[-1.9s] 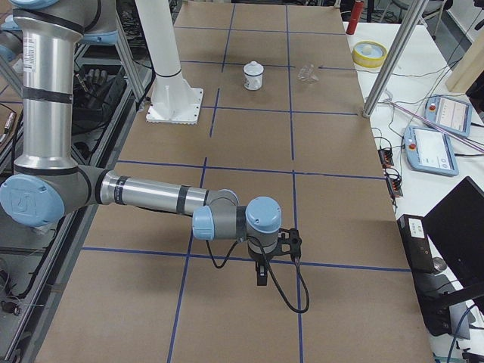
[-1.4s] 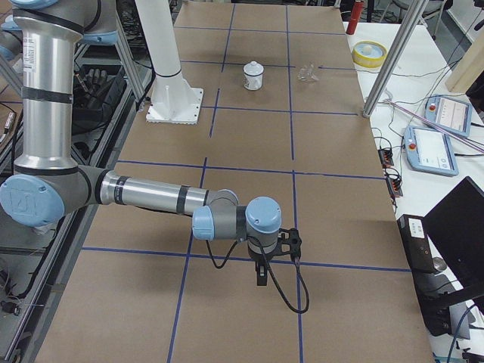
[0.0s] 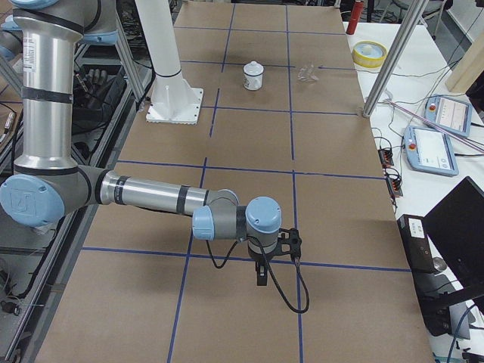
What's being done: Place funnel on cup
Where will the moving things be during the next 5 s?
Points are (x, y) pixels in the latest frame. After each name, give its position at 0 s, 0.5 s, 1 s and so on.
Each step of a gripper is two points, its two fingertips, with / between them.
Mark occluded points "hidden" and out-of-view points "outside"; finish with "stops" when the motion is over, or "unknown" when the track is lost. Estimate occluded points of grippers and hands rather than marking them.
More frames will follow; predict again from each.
robot's left gripper: outside outside/(280, 1) (284, 7)/(284, 14) (282, 27)/(284, 34) (268, 47)/(270, 54) (259, 56)/(261, 64) (256, 59)/(257, 68) (254, 61)/(255, 69) stops

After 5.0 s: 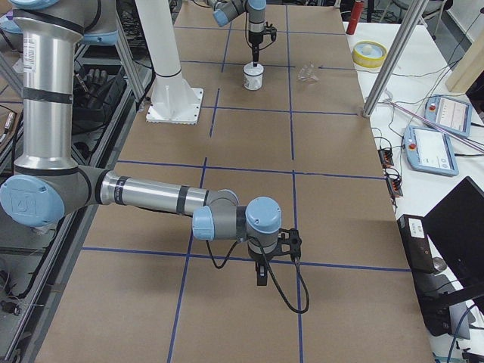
white lid with knob: (253, 67) (253, 67) (251, 64) (248, 61) (246, 58) (244, 62) (243, 66) stops
robot's left gripper: (254, 64)/(254, 70) (254, 66)/(254, 69) (257, 56)/(257, 59) (250, 42)/(249, 45) (245, 58)/(245, 61) (244, 65)/(243, 68) (245, 64)/(244, 70) (263, 48)/(264, 54) (287, 41)/(296, 40) (298, 54)/(311, 48) (298, 63)/(311, 58)

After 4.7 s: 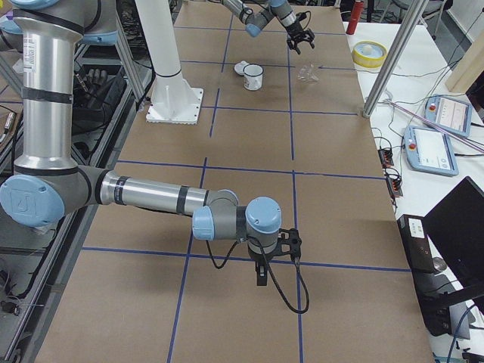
clear funnel: (307, 73) (307, 73) (307, 73) (307, 73) (307, 73) (306, 71) (308, 58) (281, 53) (253, 48) (250, 53) (250, 59)
robot's left gripper: (299, 58)/(312, 52) (298, 67)/(310, 62) (304, 69)/(314, 64) (306, 69)/(315, 65) (311, 69)/(312, 68) (312, 68)/(312, 67) (313, 53)/(313, 53) (290, 43)/(291, 43) (261, 50)/(261, 51) (253, 59)/(253, 60) (256, 65)/(256, 65)

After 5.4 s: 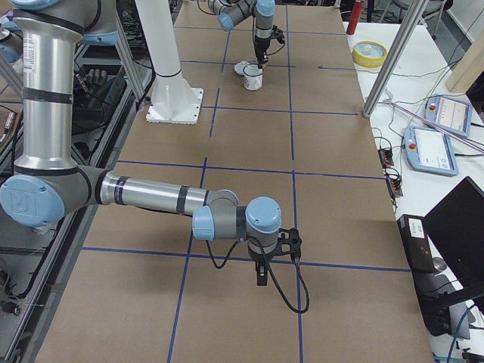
robot's left gripper: (259, 71)/(259, 72) (258, 73)/(258, 73) (256, 75)/(256, 75) (254, 71)/(257, 78) (260, 56)/(263, 65) (276, 28)/(275, 36) outside/(275, 3) outside stops

